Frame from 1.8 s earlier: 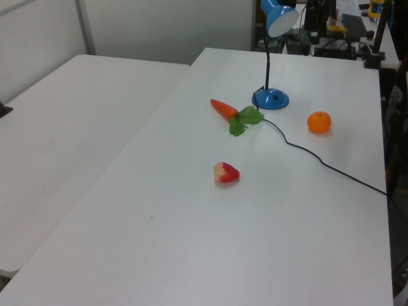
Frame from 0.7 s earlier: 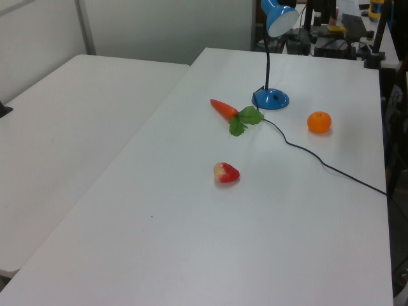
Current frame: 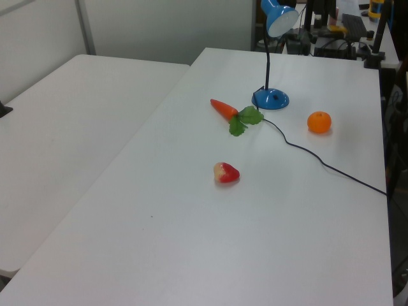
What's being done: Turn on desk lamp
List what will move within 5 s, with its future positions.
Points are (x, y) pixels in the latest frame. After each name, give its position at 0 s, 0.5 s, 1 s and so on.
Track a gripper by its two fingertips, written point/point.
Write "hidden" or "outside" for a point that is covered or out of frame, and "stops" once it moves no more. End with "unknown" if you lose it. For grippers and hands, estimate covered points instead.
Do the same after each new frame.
gripper: (323, 25)/(318, 28) (314, 30)/(309, 32) (307, 44)/(307, 44) (306, 70)/(306, 70) (296, 76)/(296, 77) (289, 81)/(289, 81) (285, 80)/(285, 80) (279, 86)/(279, 86) (278, 88)/(278, 88) (273, 90)/(273, 90) (272, 92)/(272, 92)

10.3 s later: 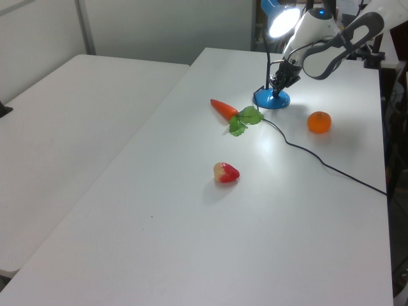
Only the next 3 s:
gripper: (275, 95)/(275, 95) (274, 94)/(274, 94) (274, 94)/(274, 94) (282, 92)/(281, 92) (295, 89)/(295, 89) (309, 79)/(309, 79) (317, 48)/(310, 53)

